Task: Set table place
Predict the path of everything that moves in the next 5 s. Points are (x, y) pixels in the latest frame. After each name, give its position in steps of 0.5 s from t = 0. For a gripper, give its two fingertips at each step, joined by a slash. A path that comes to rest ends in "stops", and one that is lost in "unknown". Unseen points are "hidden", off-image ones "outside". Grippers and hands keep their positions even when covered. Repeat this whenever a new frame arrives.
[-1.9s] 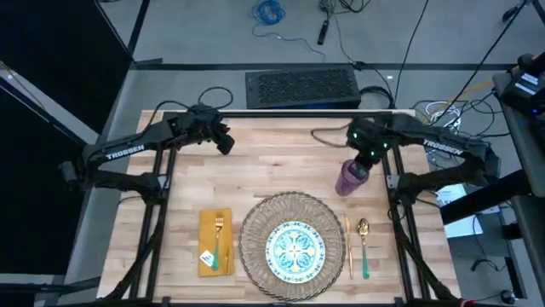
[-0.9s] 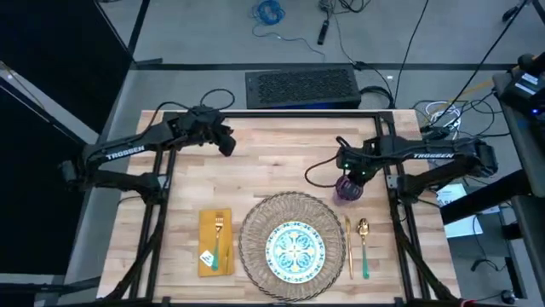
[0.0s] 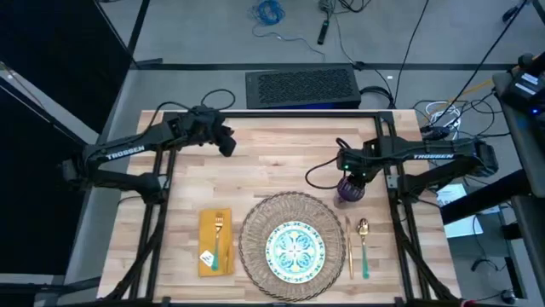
left gripper: (234, 133)/(234, 130) (234, 133)/(234, 130) (234, 133)/(234, 130) (225, 138)/(225, 134) (217, 142)/(215, 138) (210, 146)/(209, 141) (210, 148)/(209, 143) (211, 150)/(210, 145) (212, 153)/(210, 148) stops
right gripper: (347, 182)/(357, 187) (346, 180)/(359, 187) (350, 173)/(364, 182) (356, 180)/(368, 189) (363, 187)/(372, 196) (369, 200)/(376, 210) (369, 207)/(376, 216) (367, 210)/(375, 219) (363, 212)/(371, 221) (364, 217)/(372, 226) (366, 224)/(375, 232)

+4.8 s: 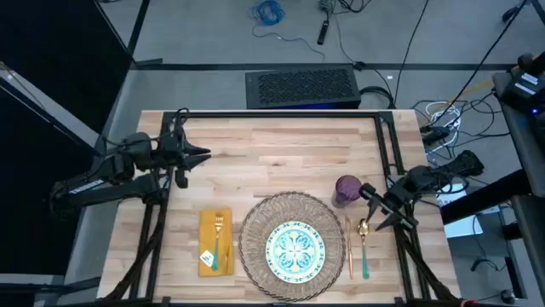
right gripper: (366, 223)/(375, 230) (367, 227)/(375, 235) (367, 232)/(376, 240) (363, 230)/(371, 238) (355, 222)/(362, 231) (346, 211)/(351, 221) (344, 205)/(348, 215) stops

